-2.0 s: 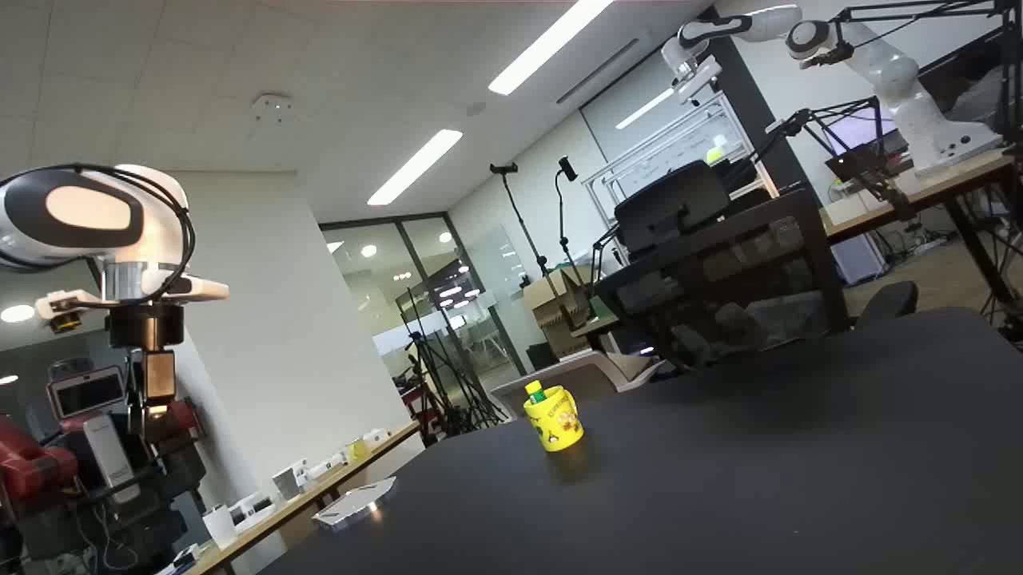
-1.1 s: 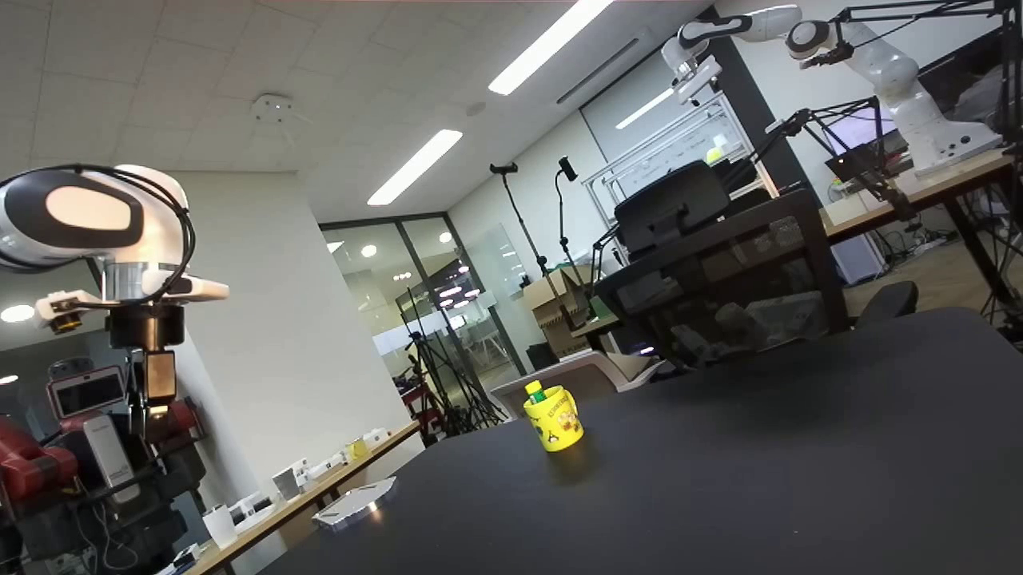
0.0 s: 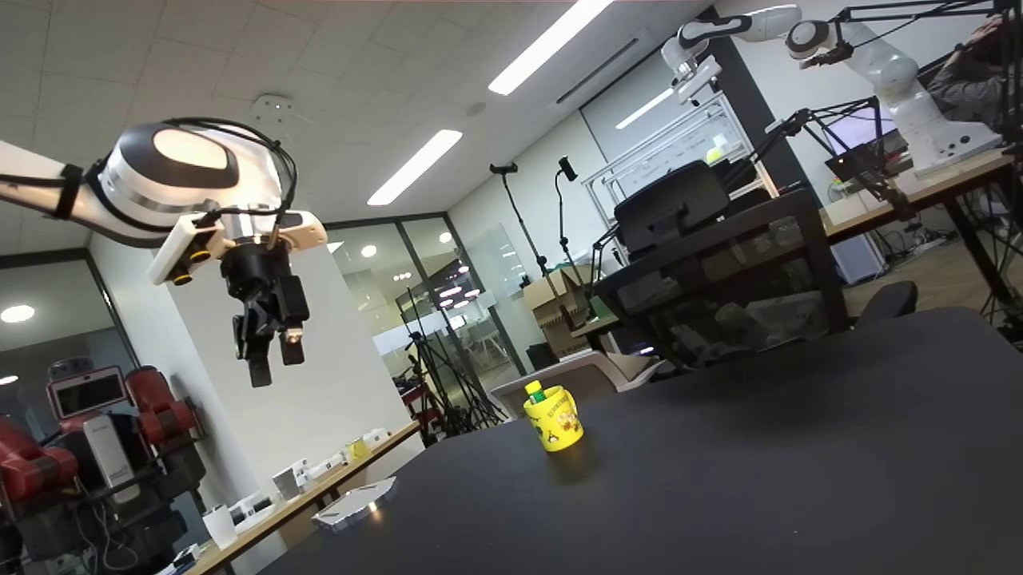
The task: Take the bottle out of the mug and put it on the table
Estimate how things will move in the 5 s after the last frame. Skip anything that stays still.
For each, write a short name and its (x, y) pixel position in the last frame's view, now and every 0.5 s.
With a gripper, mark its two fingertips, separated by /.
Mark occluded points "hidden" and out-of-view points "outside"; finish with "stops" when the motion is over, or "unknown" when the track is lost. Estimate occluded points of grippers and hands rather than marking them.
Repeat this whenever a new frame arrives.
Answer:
gripper: (296, 363)/(266, 384) (294, 363)/(264, 384) (339, 363)/(303, 384) (429, 353)/(389, 373) (476, 341)/(438, 361) (477, 344)/(438, 364) (477, 344)/(438, 364) (492, 333)/(455, 354) (517, 318)/(481, 340) (524, 309)/(490, 332) (527, 333)/(492, 355)

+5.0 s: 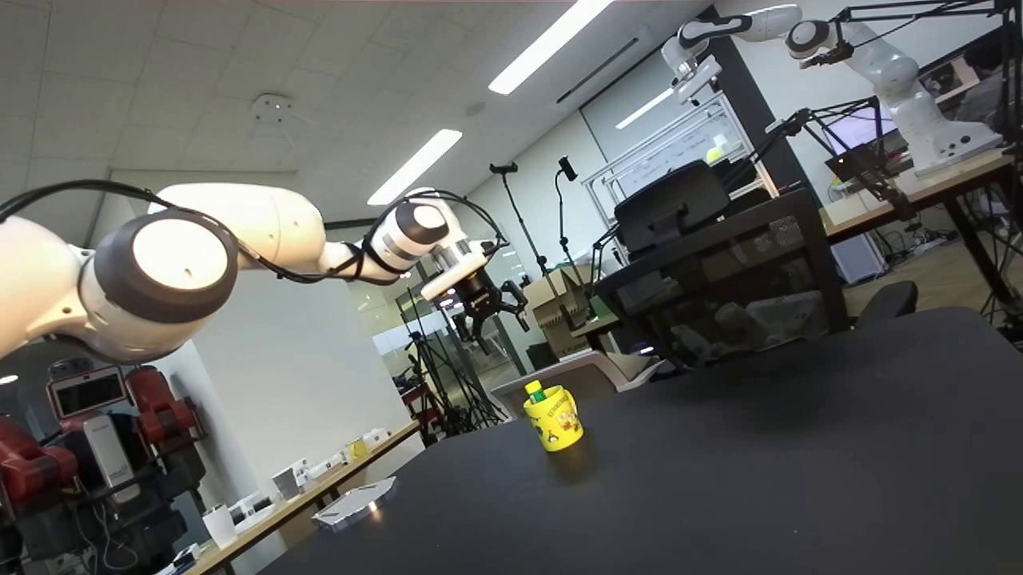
green and yellow glue stick bottle: (548, 414) (548, 414) (548, 414) (548, 414) (548, 414) (548, 414) (546, 415) (544, 417) (545, 417) (532, 389) (516, 358)
gripper: (527, 333)/(492, 355) (526, 343)/(490, 364) (532, 350)/(497, 371) (537, 375)/(501, 395) (543, 381)/(508, 400) (543, 383)/(525, 393) (538, 395)/(538, 395) (546, 392)/(528, 403) (548, 393)/(525, 407) (543, 395)/(530, 403) (526, 352)/(513, 360)

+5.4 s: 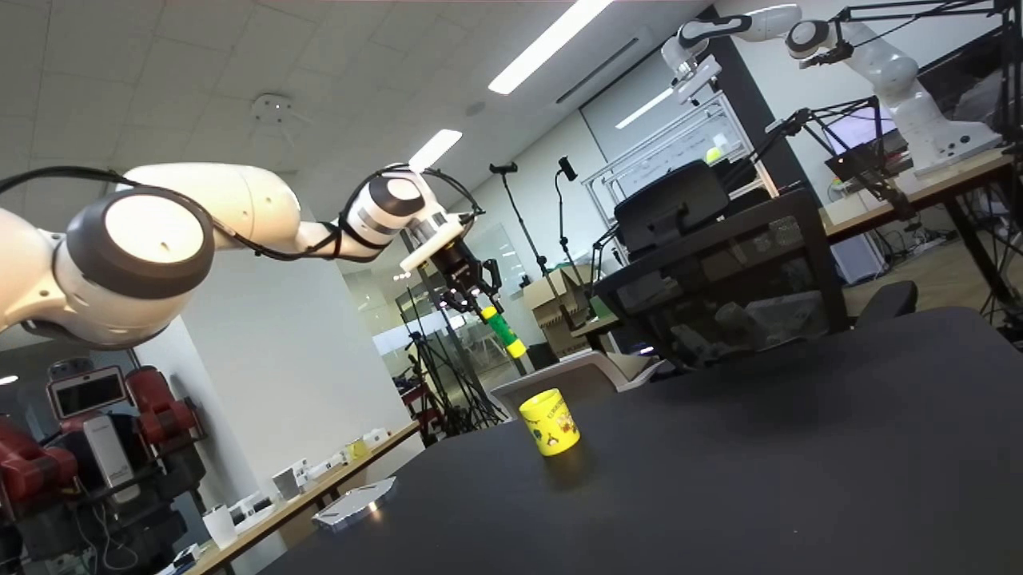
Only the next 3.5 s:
green and yellow glue stick bottle: (504, 332) (493, 328) (506, 333) (555, 355) (610, 388) (644, 443) (654, 481) (654, 488)
gripper: (502, 314)/(489, 323) (492, 310)/(479, 319) (503, 314)/(490, 323) (550, 329)/(534, 339) (611, 357)/(590, 368) (646, 404)/(622, 412) (657, 449)/(631, 454) (662, 444)/(620, 452)

